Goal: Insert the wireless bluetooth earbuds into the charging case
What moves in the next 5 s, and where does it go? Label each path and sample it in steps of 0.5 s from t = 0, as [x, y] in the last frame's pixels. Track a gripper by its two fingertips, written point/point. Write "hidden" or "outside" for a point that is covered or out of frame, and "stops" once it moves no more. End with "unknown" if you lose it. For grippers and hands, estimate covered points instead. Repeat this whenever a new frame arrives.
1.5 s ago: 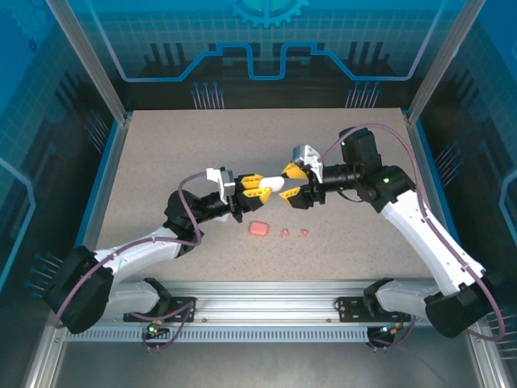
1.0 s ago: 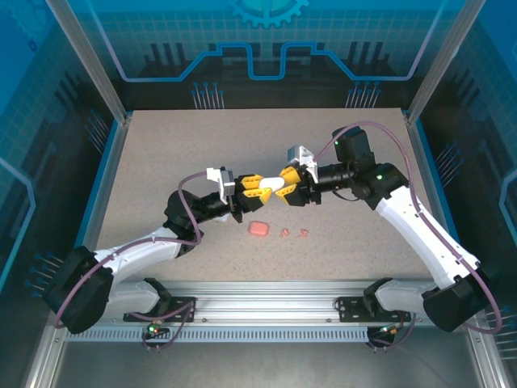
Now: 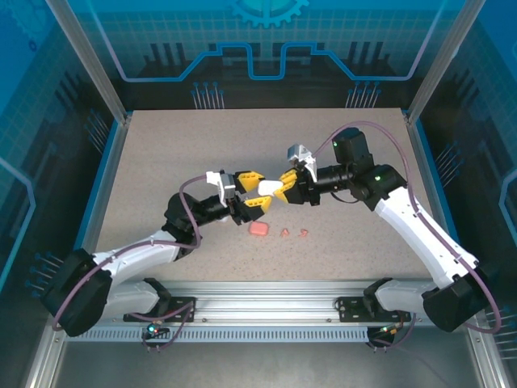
white charging case: [271, 188] [278, 200] [285, 213] [290, 216] stops
robot's left gripper: [264, 179]/[271, 197] [239, 169]/[258, 199] [220, 171]/[245, 192] [217, 173]/[243, 193] [206, 178]/[234, 192] [181, 187]/[212, 189] [168, 194]/[198, 190] [167, 195]/[196, 190] [166, 195]/[195, 190] [167, 195]/[196, 190] [176, 197]/[203, 192]
robot's right gripper: [277, 192]/[277, 187] [286, 203]/[289, 201] [292, 220]/[294, 219] [291, 218]/[299, 218] [295, 211]/[308, 206] [270, 222]/[281, 205] [258, 237]/[263, 217] [261, 242]/[264, 223] [260, 237]/[262, 225] [260, 235]/[262, 225] [269, 226]/[272, 215]

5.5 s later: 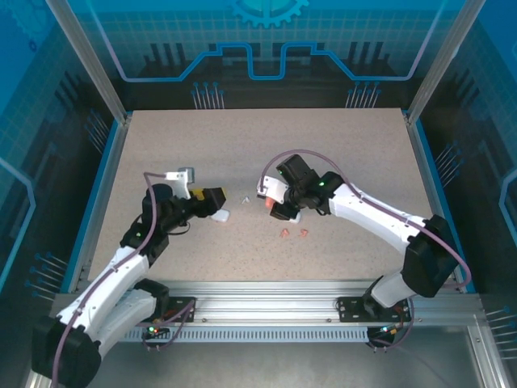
pink charging case: [273, 202] [271, 198] [271, 197] hidden hidden [265, 190] [264, 194] [263, 195] [263, 194] [263, 193] [257, 191]
robot's left gripper: [208, 191]/[224, 190] [240, 191]/[248, 193] [256, 192]/[262, 194] [267, 194]/[271, 196] [269, 197]/[271, 198] [267, 191]/[269, 194] [261, 194]/[263, 199] [261, 195]/[263, 200] [261, 195]/[263, 200] [261, 195]/[263, 201] [255, 195]/[257, 200]
robot's right gripper: [274, 210]/[278, 199] [271, 204]/[275, 191] [269, 202]/[273, 190] [268, 202]/[272, 190] [270, 203]/[274, 190] [276, 206]/[288, 178] [281, 202]/[295, 172] [269, 199]/[279, 169] [268, 195]/[279, 168] [272, 186]/[284, 160] [294, 174]/[317, 152]

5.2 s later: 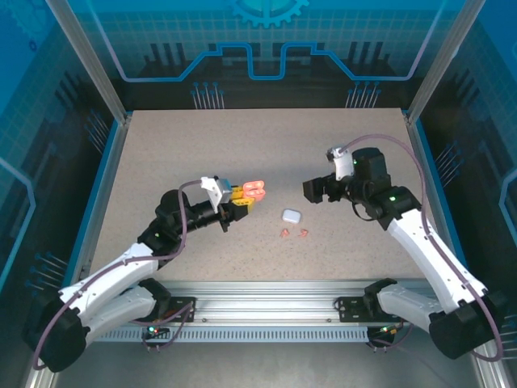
pink charging case: [254, 191] [253, 191] [252, 191] [252, 191] [251, 191] [252, 191] [255, 193] [258, 194] [260, 194] stops
robot's left gripper: [251, 194]/[254, 199] [250, 194]/[253, 199] [250, 195]/[253, 200] [249, 194]/[252, 200] [249, 194]/[252, 200] [248, 194]/[251, 200] [248, 194]/[251, 199] [255, 197]/[258, 202] [261, 197]/[263, 203] stops
robot's right gripper: [306, 184]/[331, 176] [311, 224]/[324, 224] [301, 227]/[312, 227] [300, 232]/[309, 232] [301, 233]/[309, 232] [303, 233]/[308, 232] [299, 216]/[304, 215] [295, 190]/[300, 186] [282, 183]/[285, 177] [274, 189]/[276, 183] [271, 192]/[273, 186]

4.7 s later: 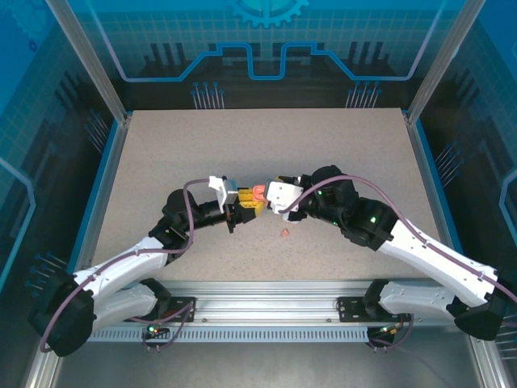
robot's left gripper: [261, 198]/[263, 203] [262, 198]/[264, 203] [262, 198]/[264, 204] [262, 200]/[264, 205] [262, 200]/[264, 206] [261, 197]/[264, 203] [258, 194]/[260, 199] [258, 192]/[260, 198] stops
robot's right gripper: [273, 190]/[274, 184] [273, 192]/[274, 186] [271, 192]/[272, 187] [271, 198]/[272, 191] [268, 201]/[269, 191] [267, 201]/[275, 171] [287, 172]/[311, 148] [276, 193]/[293, 173] [264, 192]/[282, 175] [269, 192]/[289, 177] [283, 187]/[304, 173]

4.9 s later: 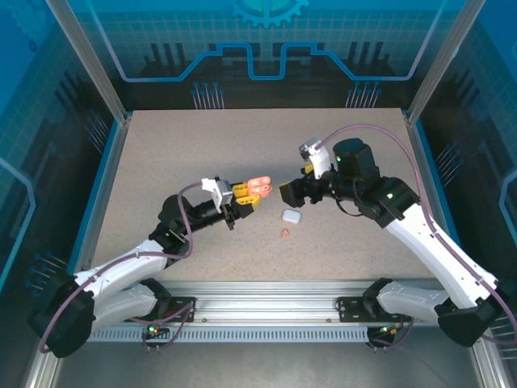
robot's right gripper: [280, 188]/[301, 172] [287, 220]/[303, 216] [284, 232]/[295, 230] [281, 232]/[290, 230] [282, 234]/[290, 232] [283, 234]/[289, 232] [282, 232]/[287, 231] [289, 206]/[293, 203] [277, 189]/[281, 183] [258, 190]/[261, 184] [254, 194]/[257, 188]

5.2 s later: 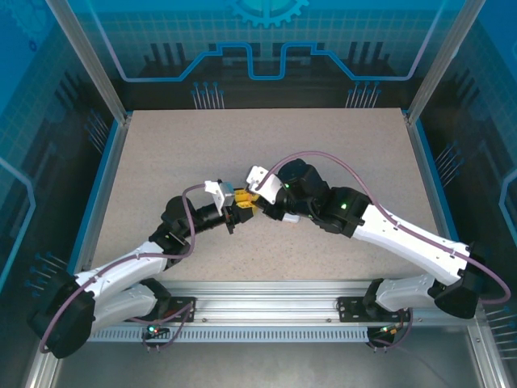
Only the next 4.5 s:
pink charging case: hidden [258, 194] [259, 193] [259, 193] [259, 192] [259, 195] [259, 200] [269, 216] [273, 227] [272, 229]
robot's left gripper: [257, 196]/[259, 201] [257, 197]/[260, 202] [257, 196]/[259, 202] [257, 196]/[259, 202] [256, 196]/[259, 201] [257, 194]/[259, 200] [257, 200]/[260, 204] [264, 216]/[267, 217] [271, 229]/[275, 229] [267, 231]/[276, 229]
robot's right gripper: [254, 196]/[257, 189] [254, 199]/[258, 190] [266, 191]/[282, 167] [263, 192]/[276, 181] [256, 198]/[264, 191] [261, 194]/[268, 185] [278, 183]/[296, 172] [308, 181]/[335, 175] [315, 182]/[343, 177] [318, 182]/[347, 177]

